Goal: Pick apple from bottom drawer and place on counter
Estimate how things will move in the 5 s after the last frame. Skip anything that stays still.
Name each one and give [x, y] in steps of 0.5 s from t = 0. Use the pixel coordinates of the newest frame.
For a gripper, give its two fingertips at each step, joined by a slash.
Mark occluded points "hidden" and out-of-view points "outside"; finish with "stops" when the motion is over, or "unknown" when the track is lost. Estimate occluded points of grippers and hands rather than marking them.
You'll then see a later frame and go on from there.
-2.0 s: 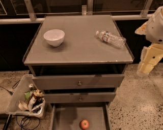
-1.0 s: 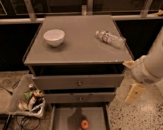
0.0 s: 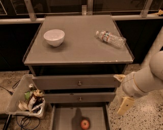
robot gripper with yellow fingers: [114, 76]/[118, 115] [100, 89]/[105, 126] [92, 97]/[97, 129] [92, 100]/[94, 129] [92, 97]/[91, 129] [90, 98]/[90, 129] [88, 100]/[89, 129] [90, 103]/[93, 129] [90, 107]/[94, 129] [90, 110]/[94, 129] [88, 110]/[90, 129]

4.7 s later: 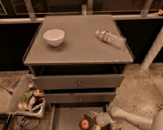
red apple: [85, 124] [85, 124] [85, 124] [85, 124] [85, 124] [85, 124] [85, 124] [85, 124] [86, 123] [89, 119] [91, 115]
robot gripper with yellow fingers: [90, 111]/[93, 129] [88, 110]/[90, 129] [87, 111]/[89, 129] [86, 112]/[87, 129] [84, 115]/[85, 129] [83, 118]/[83, 129] [82, 119]/[82, 129] [82, 118]/[82, 129] [83, 117]/[83, 128] [86, 113]/[86, 125] [89, 109]/[88, 122]

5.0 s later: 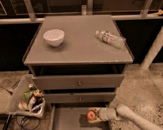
red apple: [91, 115] [95, 107] [99, 99] [99, 99] [98, 98] [99, 92] [101, 81] [104, 69] [102, 60] [98, 52] [93, 44]
robot gripper with yellow fingers: [89, 109]/[88, 122] [92, 100]/[92, 113] [96, 92]/[97, 105] [95, 92]/[96, 106] [94, 90]/[95, 105] [94, 84]/[94, 101] [96, 72]/[96, 90] [99, 59]/[98, 79] [97, 49]/[96, 69] [94, 42]/[92, 59] [90, 35]/[88, 50]

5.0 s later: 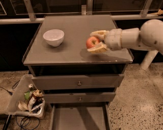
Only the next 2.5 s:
red apple: [93, 44] [87, 41] [82, 43] stops
robot gripper with yellow fingers: [90, 35]/[88, 50] [85, 32]/[81, 45] [81, 35]/[76, 46] [81, 36]/[76, 46] [83, 34]/[76, 48] [87, 31]/[76, 52]

